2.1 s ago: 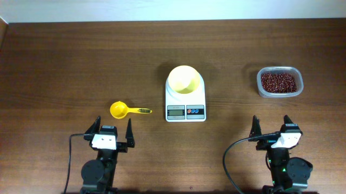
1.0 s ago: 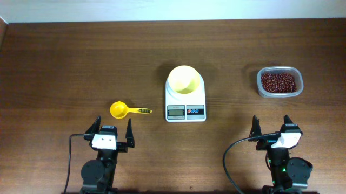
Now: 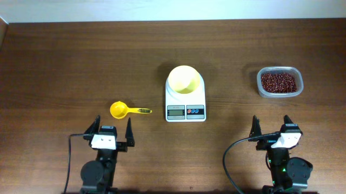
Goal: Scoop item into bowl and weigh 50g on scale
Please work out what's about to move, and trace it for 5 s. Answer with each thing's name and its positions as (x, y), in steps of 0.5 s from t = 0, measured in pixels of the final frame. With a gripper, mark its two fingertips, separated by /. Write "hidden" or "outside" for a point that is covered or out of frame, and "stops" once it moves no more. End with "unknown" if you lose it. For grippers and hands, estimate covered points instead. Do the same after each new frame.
robot's left gripper: (100, 117)/(129, 119) (81, 112)/(114, 110) (78, 73)/(111, 70) (108, 69)/(136, 75) (103, 90)/(128, 83) (82, 96)/(106, 77) (90, 79)/(111, 58) (98, 110)/(116, 87) (112, 121)/(122, 105) (116, 124)/(122, 112) (118, 123)/(123, 113)

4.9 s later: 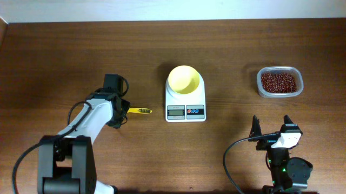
yellow measuring scoop: (128, 110) (128, 110) (134, 113) (121, 89) (121, 89) (121, 90) (129, 93) (162, 95) (177, 98) (182, 100) (185, 102)
robot's left gripper: (118, 122)/(123, 112) (120, 122)/(123, 117) (126, 118)/(126, 118) (109, 92)/(109, 92) (109, 92)/(109, 92) (109, 92)/(109, 92) (115, 96)/(115, 96) (153, 93)/(153, 93) (169, 96)/(169, 96) (176, 99)/(176, 99) (176, 99)/(176, 99)
robot's right gripper: (255, 116)/(284, 116) (255, 116)/(284, 116) (255, 116)/(284, 116) (255, 116)/(284, 116) (251, 115)/(265, 118) (249, 112)/(262, 118) (220, 102)/(227, 104) (188, 115)/(196, 112) (186, 108)/(192, 106) (188, 108)/(190, 107) (188, 108)/(190, 107)

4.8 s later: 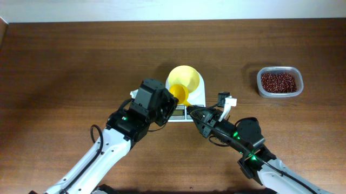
yellow measuring scoop: (185, 102) (185, 102) (186, 103) (188, 102) (207, 88) (228, 78) (237, 86) (243, 86) (245, 84) stops
robot's left gripper: (177, 99)/(177, 99) (176, 100)/(176, 100) (175, 103)/(176, 100) (161, 99)/(176, 87) (143, 80)/(165, 69) (141, 86)/(163, 77) (143, 91)/(162, 84) (184, 109)/(184, 109) (192, 109)/(192, 109) stops
robot's right gripper: (188, 108)/(190, 107) (189, 108)/(190, 107) (190, 107)/(190, 107) (189, 108)/(189, 108) (207, 96)/(207, 96) (228, 70)/(229, 70) (246, 93)/(246, 93) (247, 91)/(247, 91) (250, 87)/(250, 87) stops

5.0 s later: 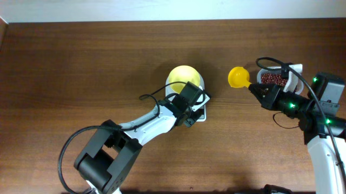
yellow measuring scoop: (247, 84) (247, 84) (248, 77) (249, 71) (247, 70) (245, 71) (240, 76) (239, 86) (252, 96) (269, 96) (282, 90)
robot's left gripper: (194, 110)/(194, 110) (193, 110)/(193, 110) (193, 110)/(193, 110) (154, 70)/(154, 70) (148, 89)/(148, 89) (145, 96)/(164, 115) (139, 93)/(149, 119) (135, 87)/(147, 112) stops
robot's right gripper: (250, 86)/(250, 87) (250, 86)/(250, 87) (250, 86)/(250, 87) (253, 77)/(253, 77) (251, 69)/(251, 69) (248, 74)/(248, 74) (245, 77)/(245, 77) (244, 94)/(244, 94) (247, 97)/(247, 97) (273, 100)/(273, 100) (289, 90)/(289, 90)

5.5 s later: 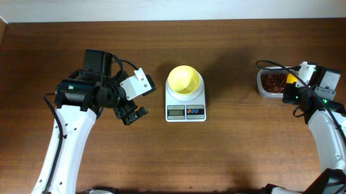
yellow measuring scoop: (292, 82) (282, 83) (276, 85) (277, 86) (279, 86) (280, 85) (281, 84) (271, 82) (244, 78) (217, 75) (200, 73)
robot's right gripper: (292, 88)/(292, 88) (278, 90)/(278, 90) (270, 90)/(270, 90) (274, 93)/(274, 93) (278, 93)/(279, 93) (289, 95)/(289, 95) (289, 92)/(289, 92) (254, 85)/(254, 85) (210, 79)/(211, 79) (208, 77)/(208, 77) (203, 79)/(203, 79)

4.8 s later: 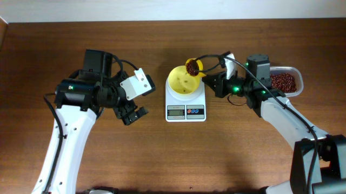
yellow measuring scoop: (201, 73) (199, 72) (197, 72) (196, 71) (195, 71) (194, 71) (194, 72) (220, 75) (249, 77) hidden (275, 86)
robot's right gripper: (203, 79)/(203, 78) (203, 79)/(203, 79) (202, 78)/(202, 78) (200, 76)/(200, 76) (198, 77)/(198, 77) (199, 76)/(199, 76) (201, 77)/(201, 76) (200, 81)/(200, 80) (264, 98)/(264, 98) (266, 108)/(266, 108) (270, 92)/(270, 92)

